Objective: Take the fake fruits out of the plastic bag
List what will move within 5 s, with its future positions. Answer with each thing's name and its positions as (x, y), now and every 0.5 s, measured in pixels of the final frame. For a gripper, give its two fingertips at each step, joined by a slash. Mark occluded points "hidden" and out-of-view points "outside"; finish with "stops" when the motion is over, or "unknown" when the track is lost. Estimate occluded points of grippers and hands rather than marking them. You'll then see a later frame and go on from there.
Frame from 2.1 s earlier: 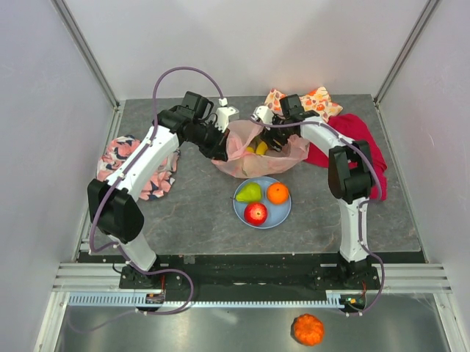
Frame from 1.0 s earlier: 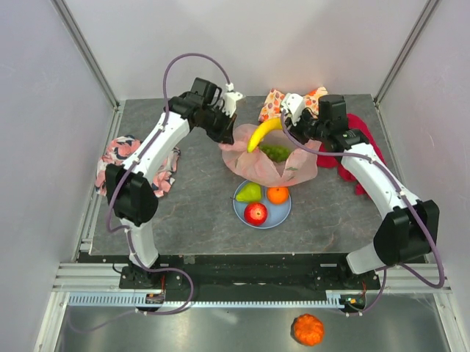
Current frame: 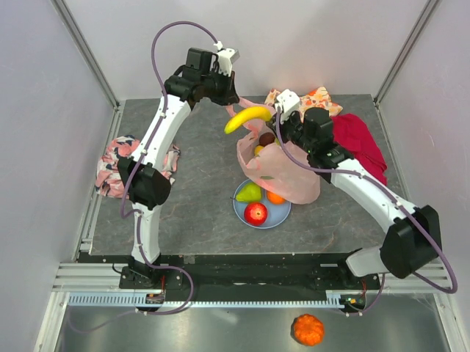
pink plastic bag: (278, 160) (256, 140) (219, 124) (203, 116) (205, 117) (205, 119) (204, 121) (210, 140) (216, 142) (222, 131) (231, 122)
yellow banana: (248, 117) (259, 59) (268, 112) (262, 166) (254, 178) (252, 181) stops
yellow mango: (259, 151) (246, 151) (212, 136) hidden hidden hidden hidden (195, 139) (202, 136) (210, 132) hidden
green apple: hidden (245, 131) (209, 116) (188, 112) (188, 113) (188, 115) (189, 116) (187, 122) hidden hidden hidden
green grapes: hidden (256, 156) (224, 135) (207, 124) (207, 125) (207, 125) (206, 125) (202, 127) (208, 128) (219, 129) hidden
dark brown round fruit: (267, 139) (239, 133) hidden hidden hidden hidden hidden hidden hidden hidden hidden
robot's left gripper: (239, 100)/(239, 100) (224, 69)/(224, 69) (187, 50)/(187, 50) (171, 56)/(171, 56) (172, 59)/(172, 59) (173, 60)/(173, 60) (178, 62)/(178, 62) (188, 103)/(188, 103) (183, 128)/(183, 128) (187, 130)/(187, 130) (231, 84)/(231, 84)
robot's right gripper: (268, 121)/(270, 120) (286, 53)/(288, 52) (307, 108)/(309, 107) (286, 173)/(287, 171) (270, 176)/(271, 175) (269, 185)/(274, 175) (265, 168)/(270, 155) (231, 117)/(236, 104) (205, 155)/(209, 147) (257, 122)/(266, 117) (283, 126)/(294, 119)

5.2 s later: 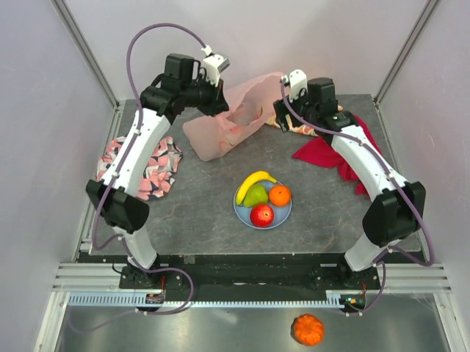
pink plastic bag: (234, 119) (232, 124) (237, 123) (251, 103) (253, 120) (240, 136) (246, 131) (241, 133) stops
yellow mango: hidden (222, 130) hidden hidden (250, 144) (245, 144) (245, 144) stops
robot's left gripper: (229, 107)/(229, 107) (220, 118)/(220, 118) (220, 112)/(220, 112) (230, 64)/(230, 64) (225, 127)/(225, 127) (215, 153)/(215, 153) (213, 149)/(213, 149) (215, 146)/(215, 146) (217, 145)/(217, 145) stops
robot's right gripper: (278, 120)/(296, 108) (277, 111)/(297, 97) (298, 101)/(320, 90) (322, 65)/(348, 59) (336, 105)/(363, 99) (260, 138)/(267, 127) (277, 111)/(296, 93) (249, 134)/(256, 123) (237, 139)/(251, 127) (239, 143)/(255, 132) (242, 142)/(251, 135)

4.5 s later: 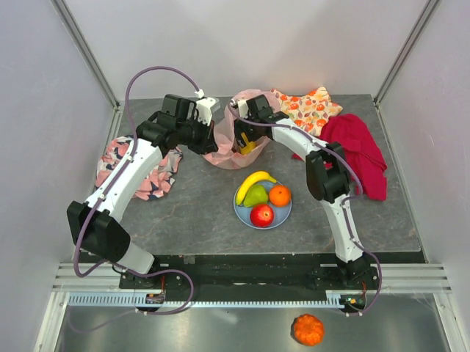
yellow banana: (253, 183) (253, 183) (253, 183) (253, 183) (253, 183) (253, 182) (256, 178) (260, 172) (261, 168) (263, 163) (264, 162)
yellow mango: (248, 144) (249, 144) (262, 145) (283, 194) (291, 210) (287, 214) (286, 216) (279, 212) (271, 208) stops
blue plate: (262, 203) (262, 203) (262, 203) (262, 203) (262, 203) (262, 203) (263, 201) (263, 195) stops
green pear: (256, 196) (256, 196) (256, 196) (256, 196) (256, 196) (256, 196) (256, 192) (258, 185) (257, 182) stops
red apple: (261, 215) (261, 215) (261, 215) (261, 215) (261, 215) (261, 215) (260, 213) (255, 204) (250, 199) (248, 195) (248, 194)
orange fruit: (280, 195) (280, 195) (280, 195) (280, 195) hidden (280, 195) (281, 195) (280, 191) (279, 186) stops
robot's left gripper: (218, 149)/(218, 149) (219, 146)/(219, 146) (223, 128)/(223, 128) (222, 127)/(222, 127) (221, 134)/(221, 134) (220, 137)/(220, 137) (217, 140)/(217, 140) (217, 141)/(217, 141) (217, 141)/(217, 141) (217, 141)/(217, 141) (214, 133)/(214, 133)
robot's right gripper: (239, 143)/(255, 133) (243, 143)/(252, 135) (258, 147)/(265, 132) (280, 204)/(281, 189) (288, 215)/(284, 200) (293, 222)/(282, 211) (292, 224)/(280, 214) (283, 219)/(272, 209) (275, 213)/(264, 203) (275, 213)/(258, 197) (273, 171)/(263, 152)

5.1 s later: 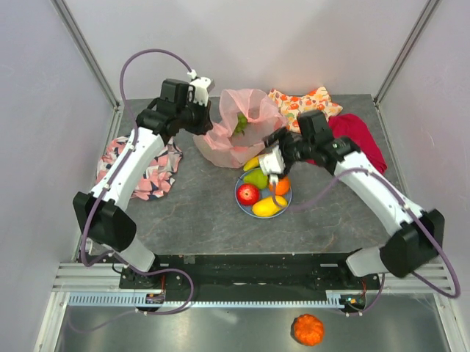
pink plastic bag: (239, 129) (231, 126) (233, 130) (237, 134) (235, 137) (230, 139) stops
dark brown round fruit: hidden hidden hidden hidden (226, 152) (223, 155) (222, 158) (223, 159) hidden hidden (216, 154)
robot's left gripper: (212, 126)/(212, 126) (205, 97)/(205, 97) (204, 99)/(204, 99) (202, 138)/(202, 138) (195, 159)/(195, 159) (189, 170)/(189, 170) (192, 168)/(192, 168) stops
robot's right gripper: (270, 160)/(263, 140) (270, 151)/(272, 137) (278, 144)/(285, 120) (228, 132)/(231, 122) (254, 164)/(258, 155) (238, 147)/(243, 137) (224, 154)/(233, 144) (227, 163)/(236, 157) (217, 159)/(232, 152) (213, 156)/(220, 153) (230, 154)/(230, 154)

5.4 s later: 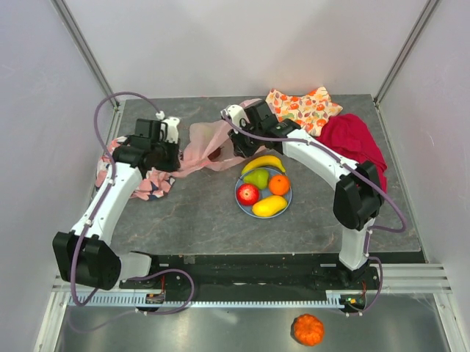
green apple: hidden hidden hidden hidden (203, 136) (204, 136) (203, 137) hidden hidden hidden (217, 150)
green grapes: hidden hidden (241, 134) (240, 132) (236, 133) (232, 135) (229, 135) (225, 134) hidden hidden hidden
dark brown round fruit: (214, 153) (205, 151) (207, 155) hidden (209, 149) (209, 149) (209, 149) hidden hidden hidden hidden
robot's left gripper: (179, 165)/(179, 165) (194, 128)/(201, 133) (227, 153)/(232, 158) (215, 152)/(222, 158) (214, 134)/(222, 139) (208, 132)/(215, 137) (198, 128)/(211, 140) (198, 121)/(213, 133) (197, 127)/(209, 134) (207, 105)/(216, 111) (222, 136)/(228, 140)
robot's right gripper: (236, 153)/(237, 151) (238, 163)/(241, 159) (247, 161)/(253, 157) (250, 162)/(256, 158) (253, 169)/(259, 165) (250, 173)/(256, 168) (249, 174)/(255, 169) (248, 175)/(254, 170) (247, 174)/(252, 169) (249, 171)/(255, 166) (255, 139)/(263, 134)

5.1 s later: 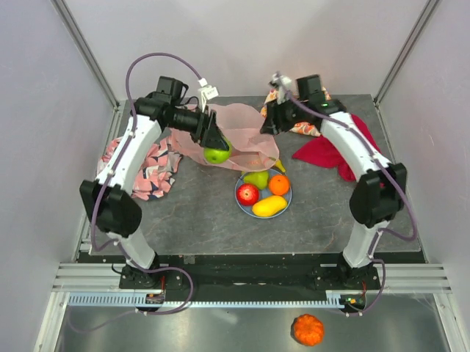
pink plastic bag: (229, 138) (218, 134) (217, 134) (216, 134) (218, 136) (228, 139) (230, 140) (227, 142) (226, 146) (225, 144) (222, 150)
green apple: (217, 150) (251, 186) (265, 188) stops
robot's left gripper: (223, 143)/(229, 148) (259, 176)/(263, 191) (273, 180)/(277, 195) (274, 170)/(279, 189) (270, 153)/(277, 171) (212, 126)/(226, 136) (219, 142)/(229, 151) (207, 160)/(216, 168) (203, 153)/(214, 163) (211, 131)/(220, 139) (209, 143)/(218, 152)
robot's right gripper: (262, 131)/(270, 126) (286, 108)/(298, 103) (290, 116)/(303, 112) (290, 118)/(302, 114) (288, 119)/(300, 116) (260, 118)/(268, 113) (242, 137)/(256, 125) (261, 138)/(261, 138) (260, 146)/(260, 146) (262, 150)/(262, 150) (263, 150)/(263, 150)

